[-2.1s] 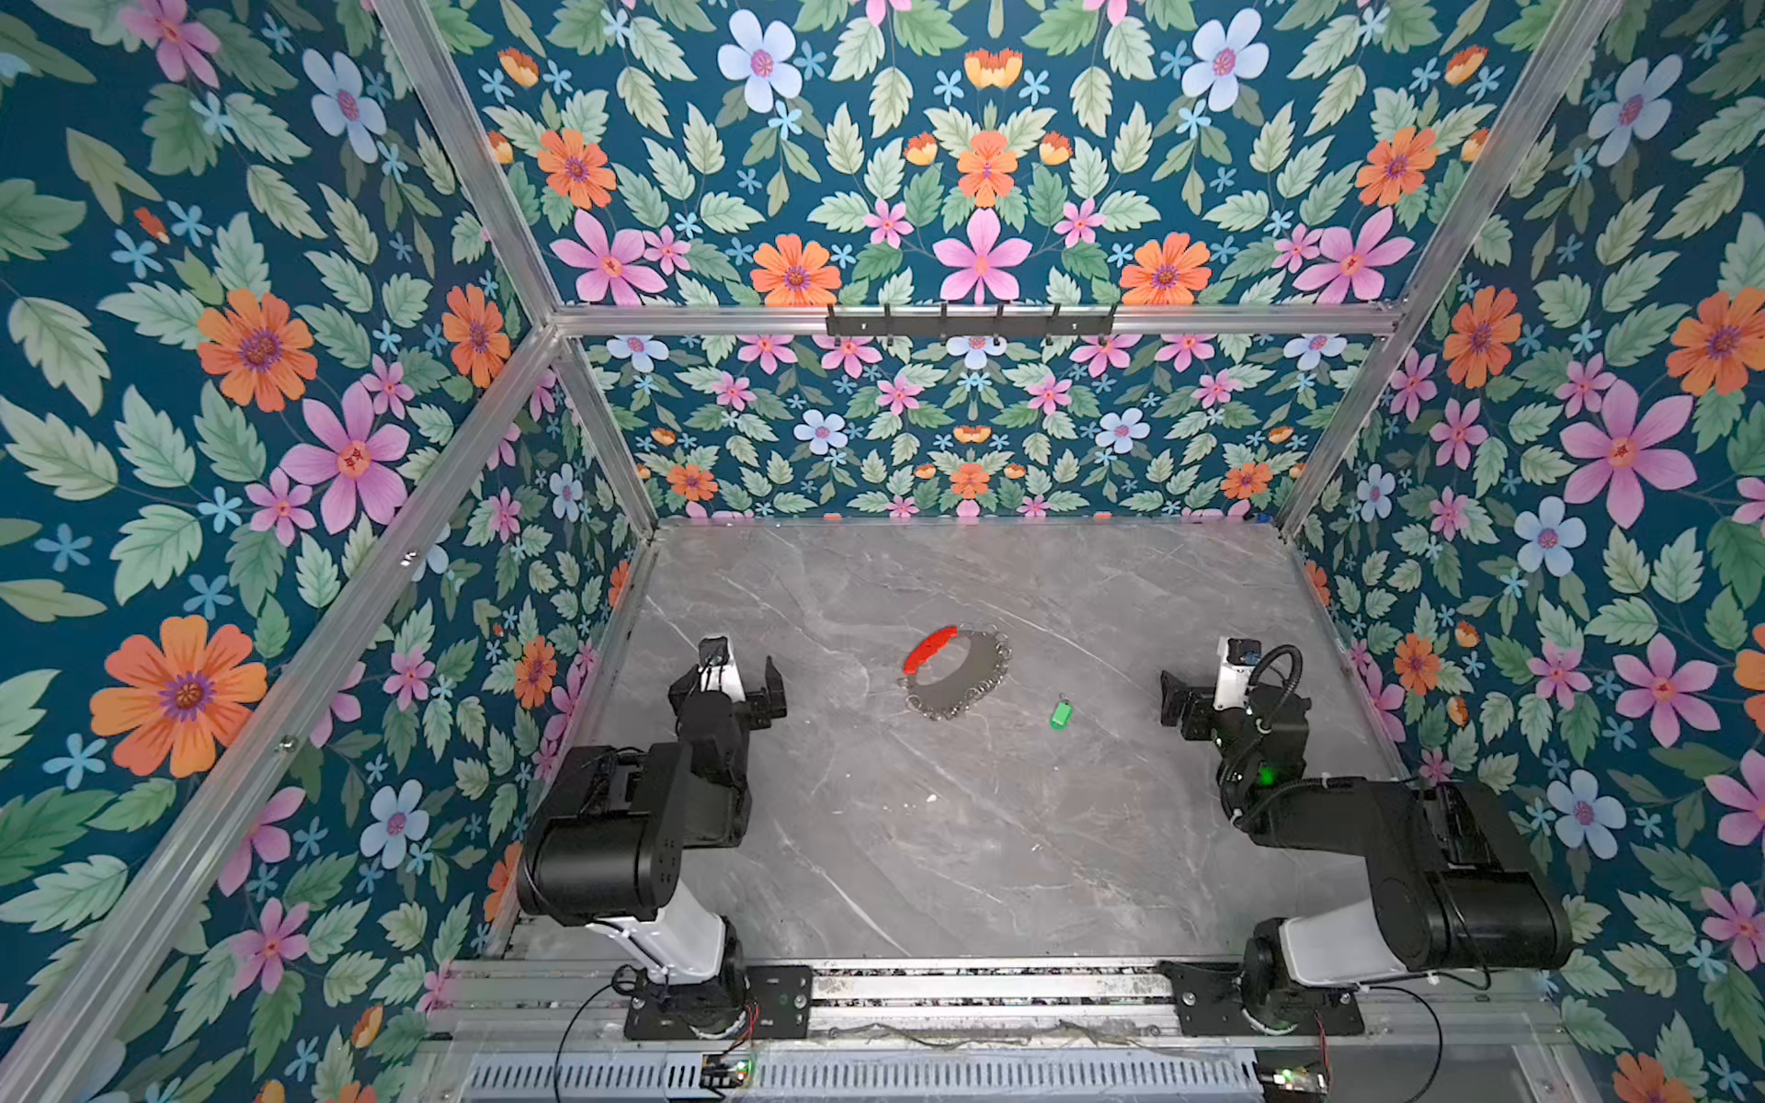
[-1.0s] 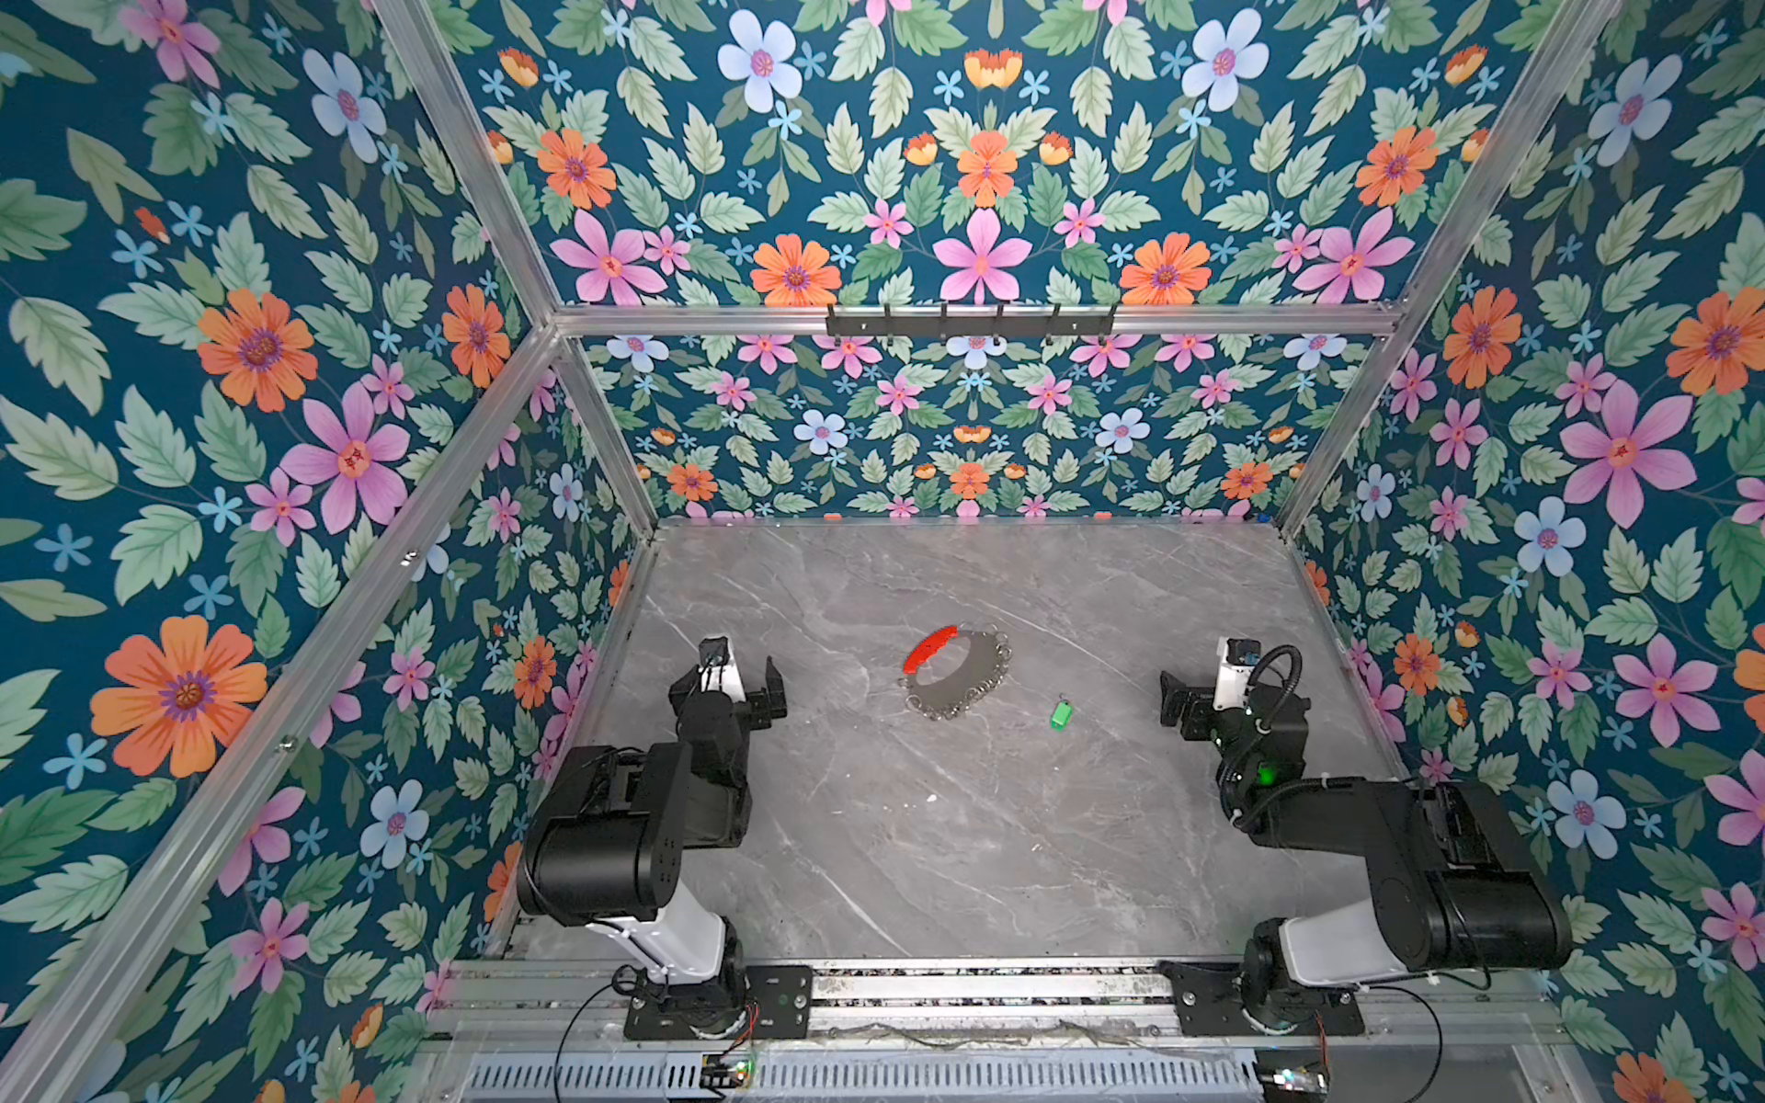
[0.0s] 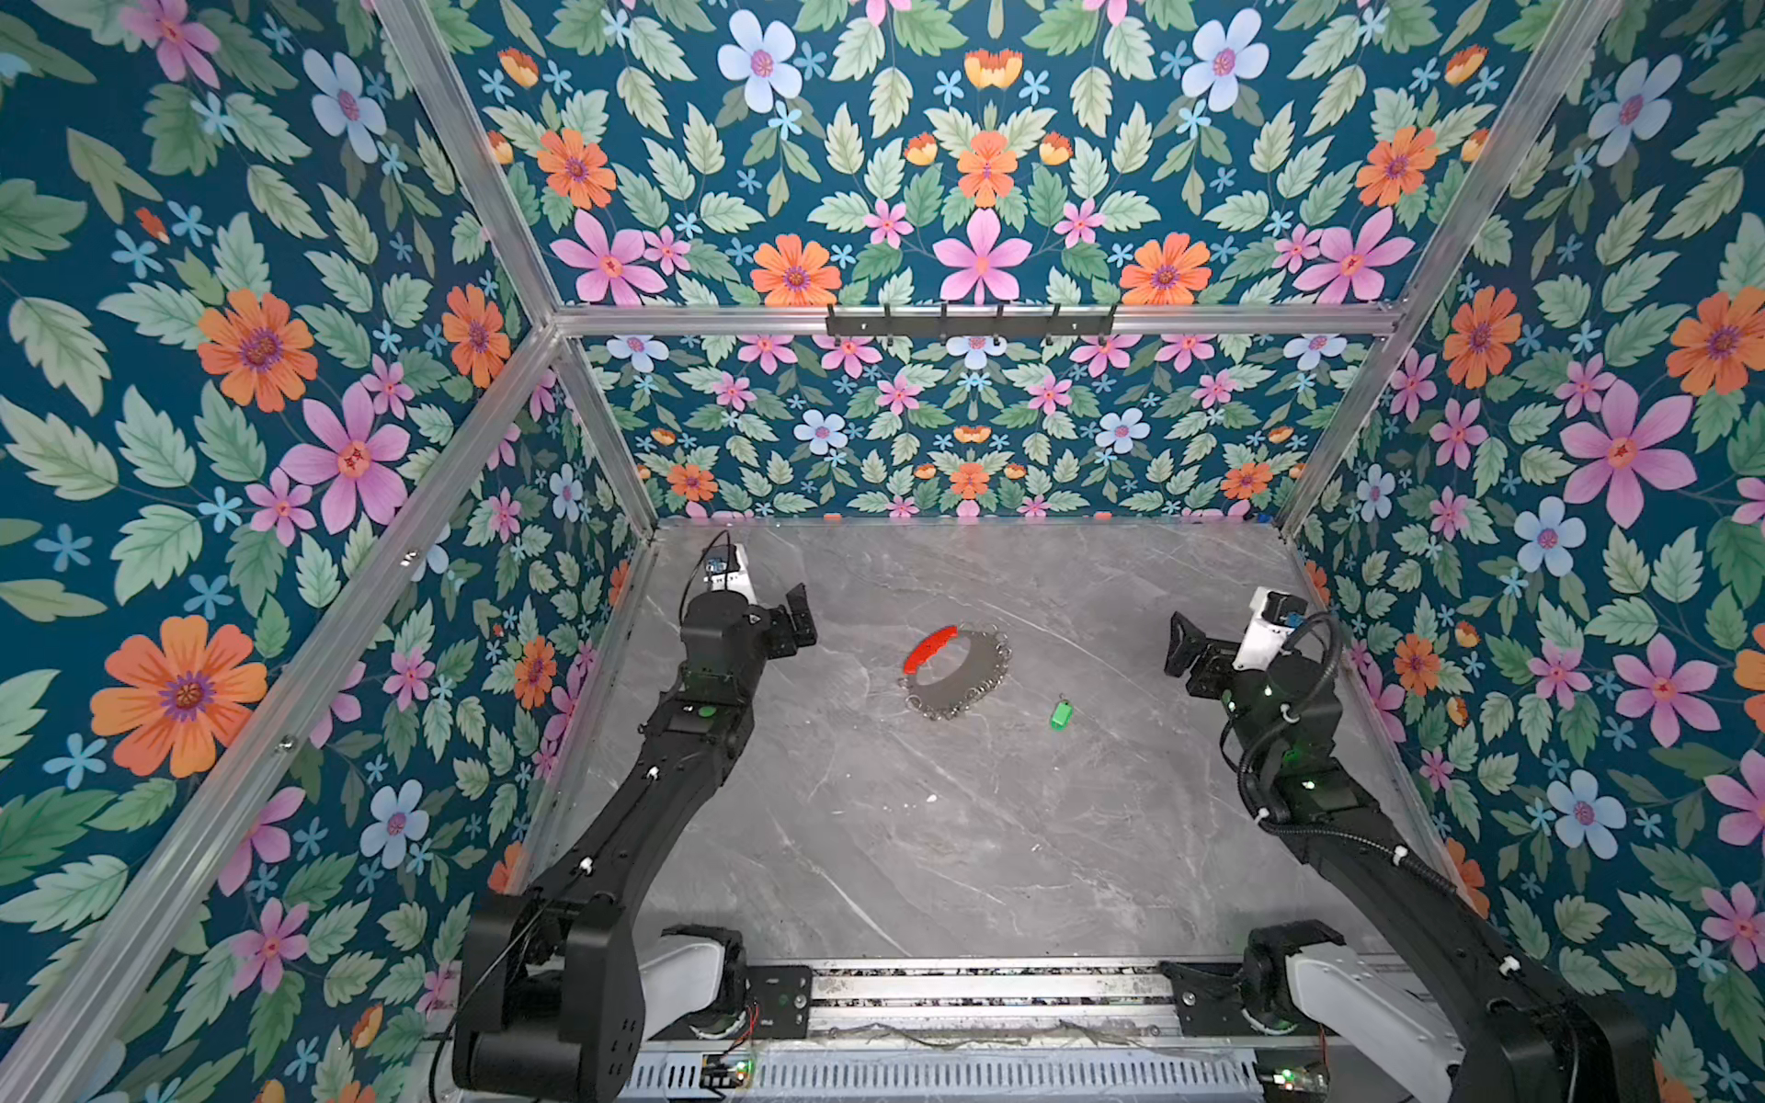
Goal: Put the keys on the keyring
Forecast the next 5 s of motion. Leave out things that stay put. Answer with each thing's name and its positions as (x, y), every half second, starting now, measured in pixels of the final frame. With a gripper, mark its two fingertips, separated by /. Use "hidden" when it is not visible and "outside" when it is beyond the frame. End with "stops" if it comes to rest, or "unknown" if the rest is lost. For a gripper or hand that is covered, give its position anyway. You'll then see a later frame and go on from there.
metal keyring holder with red handle: (954, 670) (954, 670) (954, 670) (954, 670) (954, 670) (954, 670) (954, 670) (950, 674) (932, 714) (1023, 659) (967, 627)
robot's left gripper: (735, 601)/(803, 590) (832, 605)/(892, 601) (939, 615)/(970, 625) (956, 598)/(985, 605) (976, 610)/(990, 613) (988, 614)/(1001, 617) (989, 622)/(1000, 624) (991, 624)/(991, 624) (981, 652)/(981, 652) (994, 615)/(994, 615) (992, 581)/(992, 581)
robot's right gripper: (1176, 619)/(1242, 630) (1126, 682)/(1176, 709) (1116, 676)/(1145, 687) (1116, 675)/(1141, 684) (1119, 673)/(1142, 681) (1119, 673)/(1142, 682) (1119, 672)/(1142, 681) (1119, 671)/(1141, 679) (1112, 671)/(1135, 679) (1066, 641)/(1072, 641) (1014, 609)/(1018, 609)

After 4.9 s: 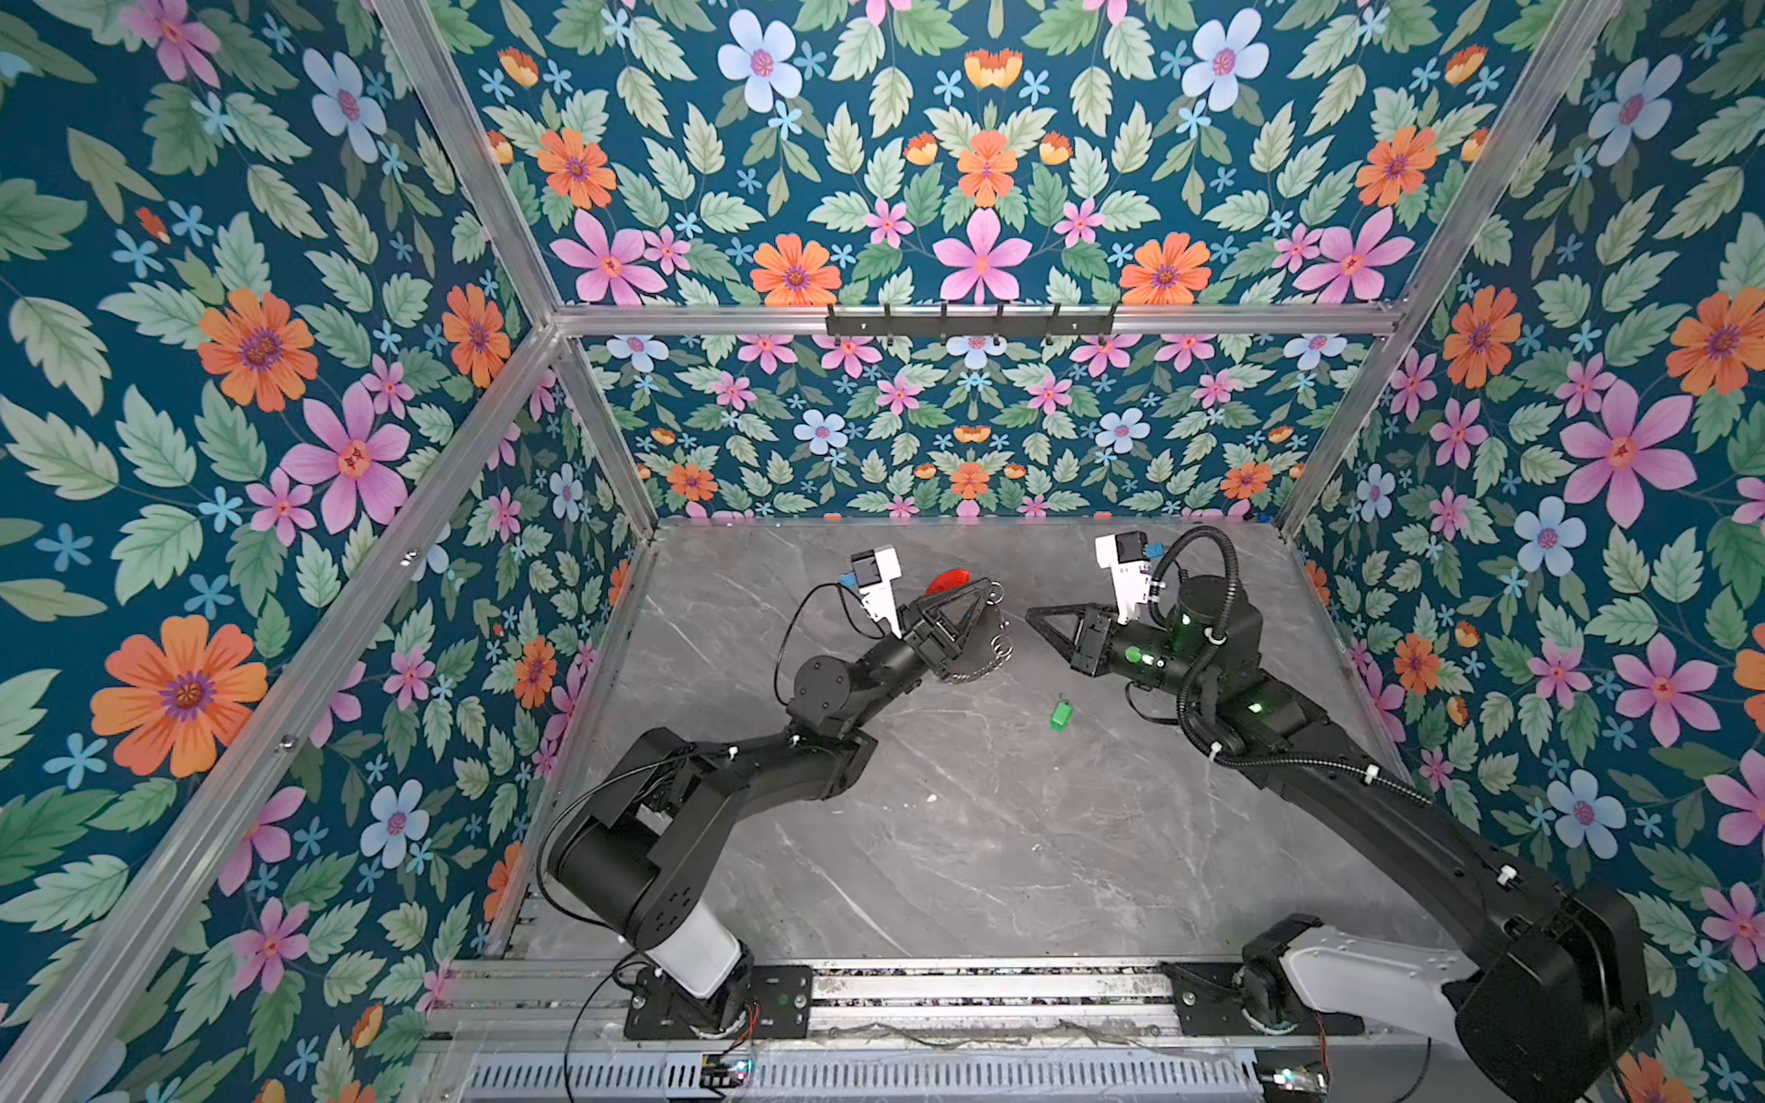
metal keyring holder with red handle: (965, 623) (974, 642) (1001, 615) (1001, 618) (979, 623) (976, 612) (998, 615) stops
robot's right gripper: (1028, 614)/(1031, 614) (987, 613)/(989, 613) (1033, 585)/(1038, 585) (1011, 577)/(1016, 577) (1004, 569)/(1004, 569) (996, 563)/(997, 563) (1004, 558)/(1005, 558) stops

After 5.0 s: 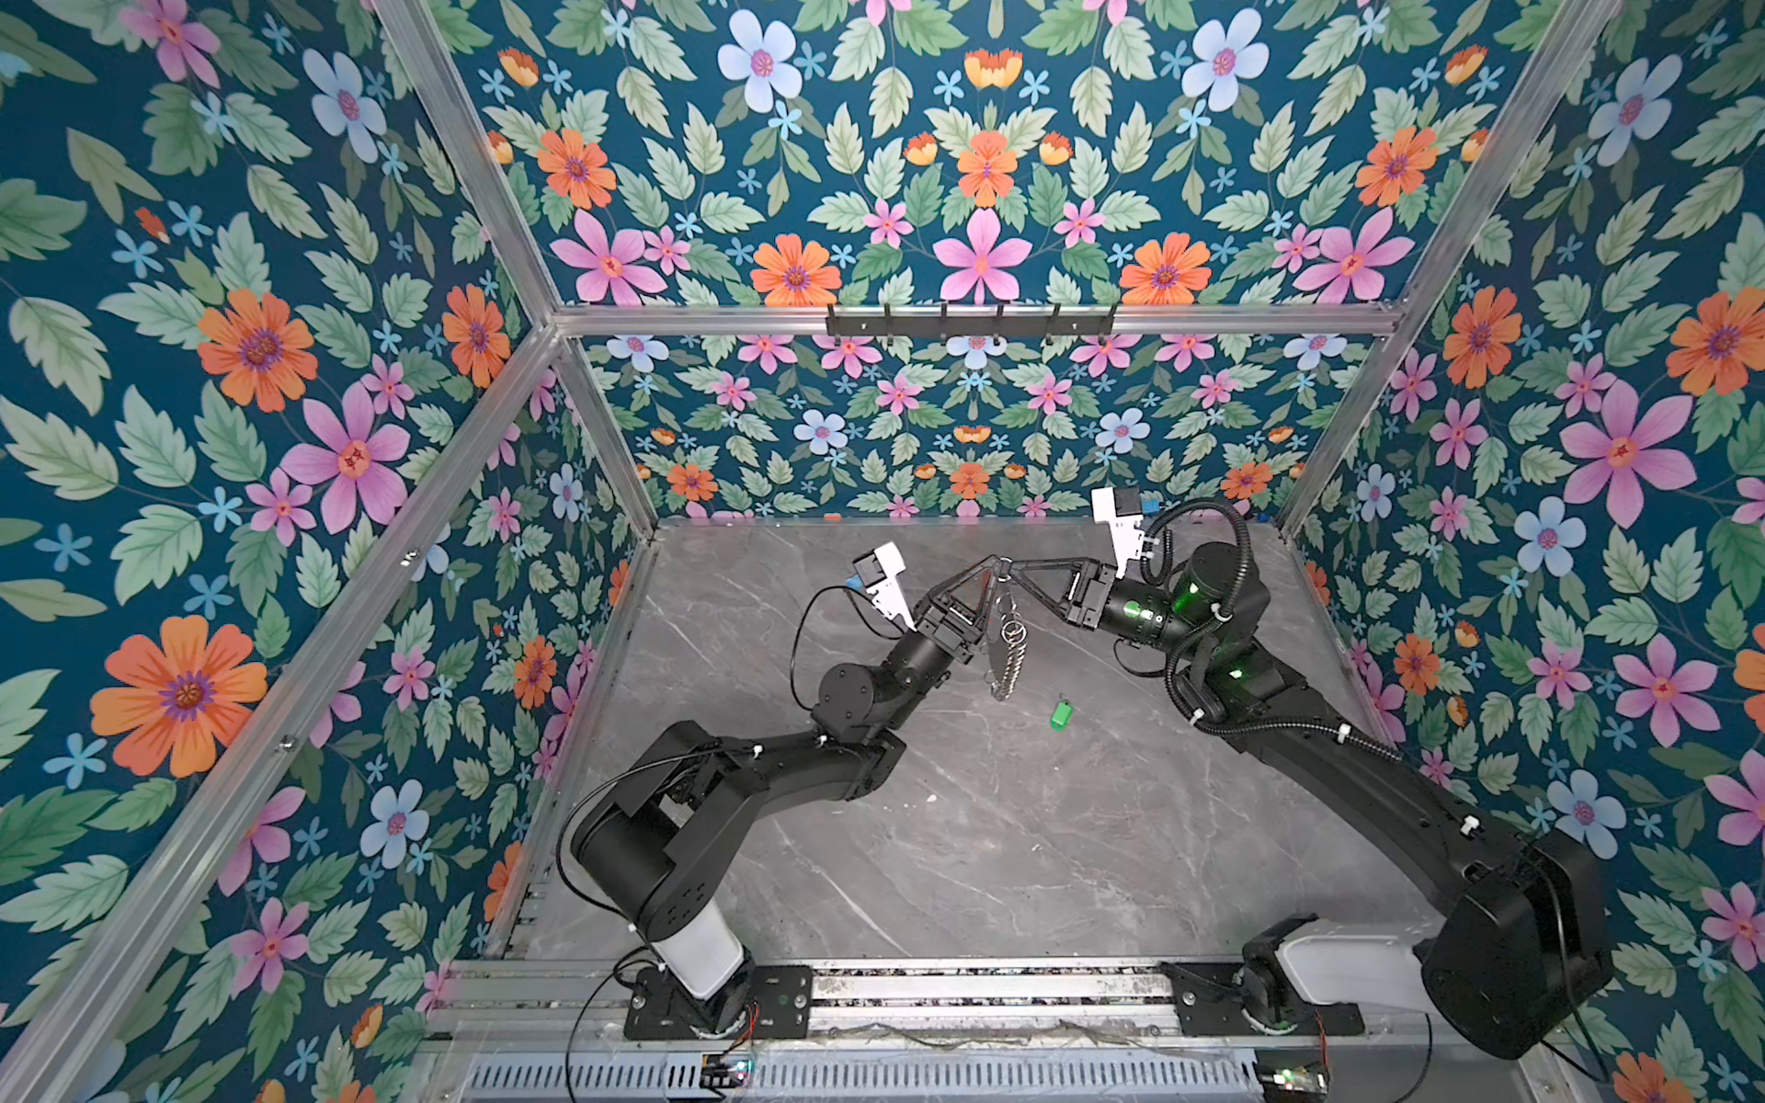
metal keyring holder with red handle: (1001, 629) (1003, 621) (1026, 640) (1027, 654) (1021, 659) (1016, 666) (1012, 672) (1012, 657) (1010, 640) (993, 623) (1012, 620)
robot's left gripper: (999, 561)/(999, 561) (982, 577)/(986, 580) (971, 580)/(997, 606) (999, 596)/(1009, 617) (1010, 618)/(1012, 626) (1012, 621)/(1014, 630) (1013, 630)/(1013, 631) (1006, 616)/(1006, 616) (1000, 587)/(1000, 587) (994, 572)/(994, 573) (1001, 572)/(1001, 572)
robot's right gripper: (1010, 567)/(1010, 567) (1013, 564)/(1013, 564) (1034, 601)/(1034, 601) (1025, 619)/(1025, 619) (1021, 624)/(1021, 624) (1015, 626)/(1015, 626) (1012, 626)/(1012, 626) (1018, 617)/(1030, 609) (1018, 579)/(1026, 577) (1000, 590)/(1006, 589) (1012, 613)/(1044, 603)

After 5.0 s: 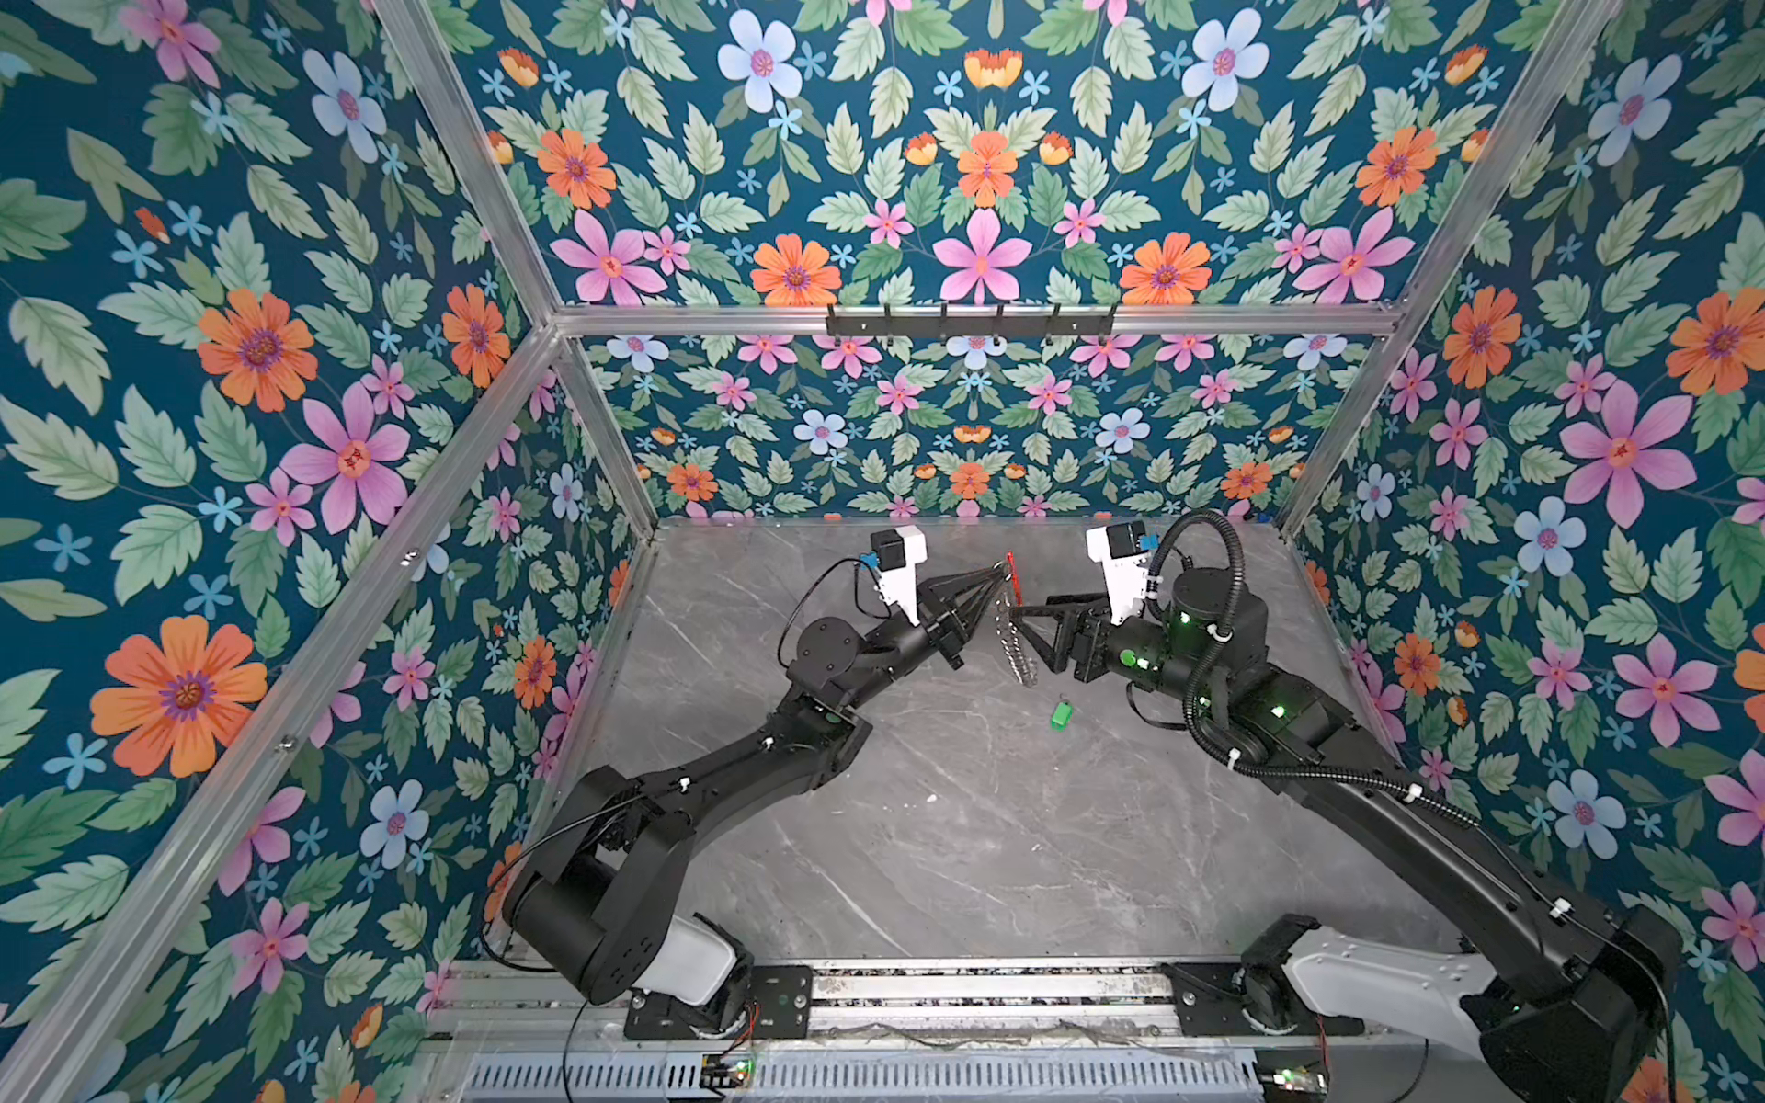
metal keyring holder with red handle: (1012, 620) (996, 620) (987, 619) (1009, 635) (1007, 628) (1007, 613) (1001, 623) (1009, 640) (1015, 665) (1006, 665) (996, 659)
robot's left gripper: (1001, 572)/(1001, 572) (1003, 571)/(1004, 571) (996, 575)/(997, 575) (1002, 574)/(1002, 574) (1005, 567)/(1005, 567) (1004, 563)/(1004, 563) (1002, 567)/(1008, 579) (1011, 576)/(1022, 593) (1003, 598)/(1008, 614) (1007, 609)/(1010, 621) (1004, 615)/(1004, 615)
robot's right gripper: (1012, 613)/(1044, 603) (999, 624)/(1024, 610) (1005, 620)/(1024, 607) (1020, 570)/(1026, 568) (1011, 564)/(1012, 563) (1011, 559)/(1011, 559) (1018, 565)/(1018, 565) (1025, 595)/(1025, 595) (1023, 621)/(1023, 621) (1013, 620)/(1013, 620) (1009, 622)/(1025, 607)

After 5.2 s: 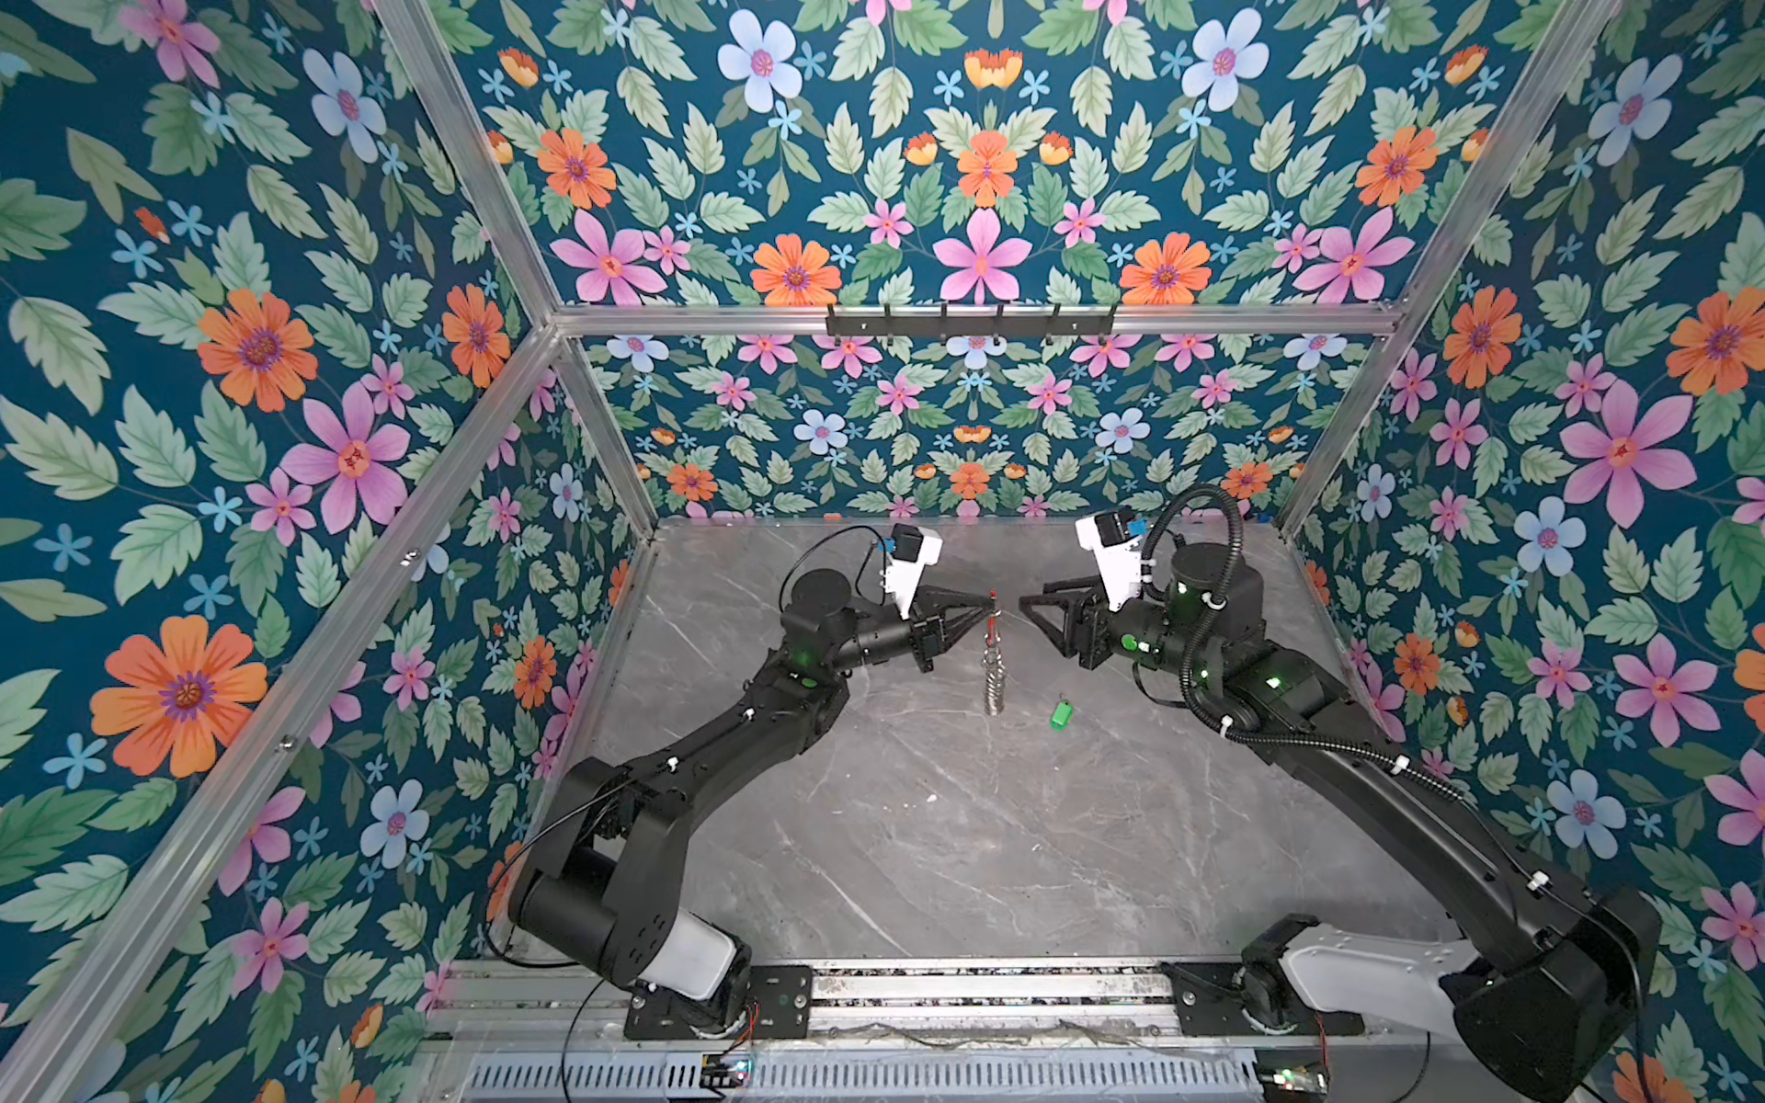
metal keyring holder with red handle: (993, 656) (977, 610) (961, 578) (945, 547) (934, 532) (936, 538) (928, 549) (924, 559) (930, 568) stops
robot's left gripper: (994, 605)/(994, 605) (979, 551)/(979, 551) (966, 512)/(966, 512) (926, 481)/(926, 481) (931, 465)/(931, 465) (929, 480)/(929, 480) (922, 498)/(922, 497) (917, 509)/(917, 509) (925, 519)/(925, 518) stops
robot's right gripper: (1022, 601)/(1043, 590) (1034, 517)/(1041, 516) (1009, 499)/(1013, 500) (973, 489)/(974, 489) (957, 488)/(957, 488) (959, 491)/(959, 491) (1029, 569)/(1040, 571) (1075, 701)/(1093, 705) (1069, 699)/(1079, 698) stops

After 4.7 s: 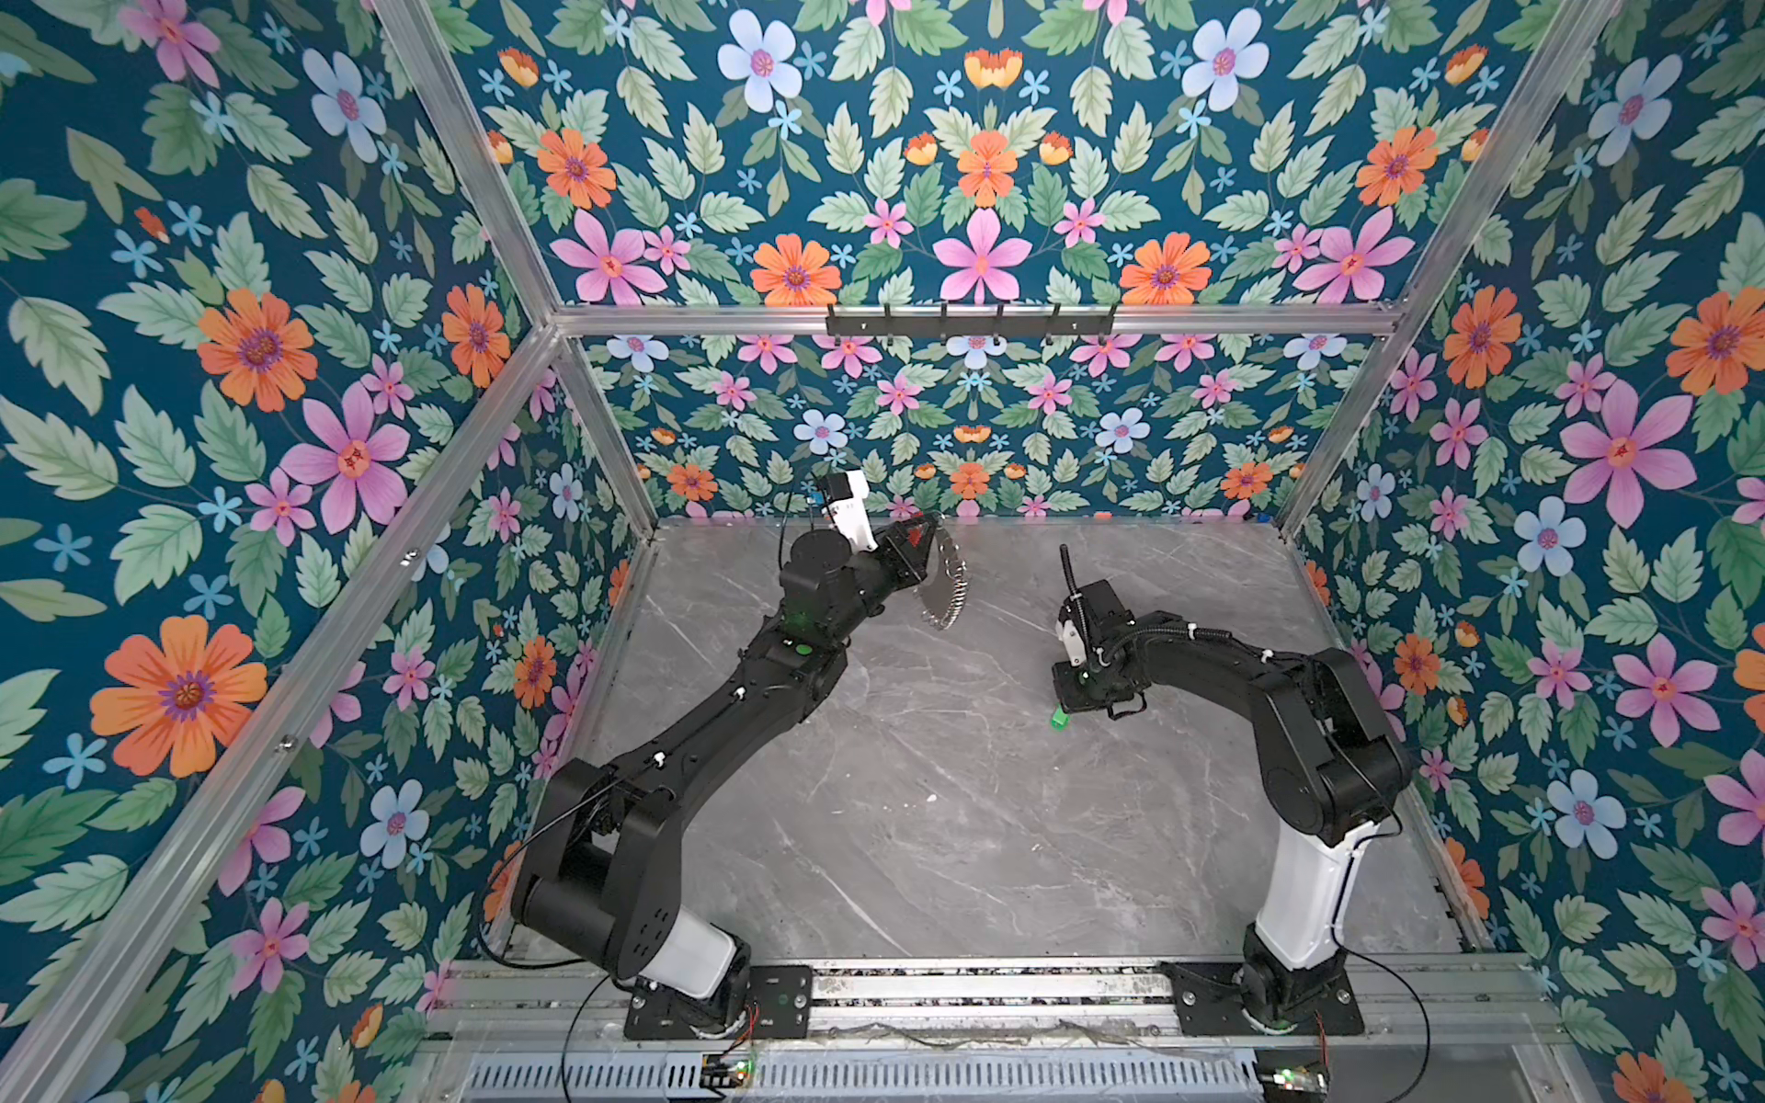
metal keyring holder with red handle: (935, 568) (946, 560) (938, 560) (952, 579) (960, 576) (951, 588) (955, 601) stops
key with green tag: (1062, 714) (1056, 698) (1073, 637) (1031, 604) (1018, 616) (1073, 702) (1077, 715) (1080, 723) (1068, 710) stops
robot's left gripper: (936, 519)/(936, 519) (937, 516)/(937, 515) (935, 514)/(936, 514) (959, 519)/(959, 519) (965, 534)/(965, 535) (955, 544)/(955, 544) stops
robot's right gripper: (1068, 702)/(1072, 702) (1069, 692)/(1069, 692) (1068, 626)/(1068, 626) (1030, 596)/(1030, 596) (1005, 575)/(1005, 575) (1074, 687)/(1074, 687) (1075, 710)/(1076, 710) (1071, 714)/(1094, 719) (1042, 720)/(1064, 728) (1060, 703)/(1077, 707) (1068, 704)/(1079, 706)

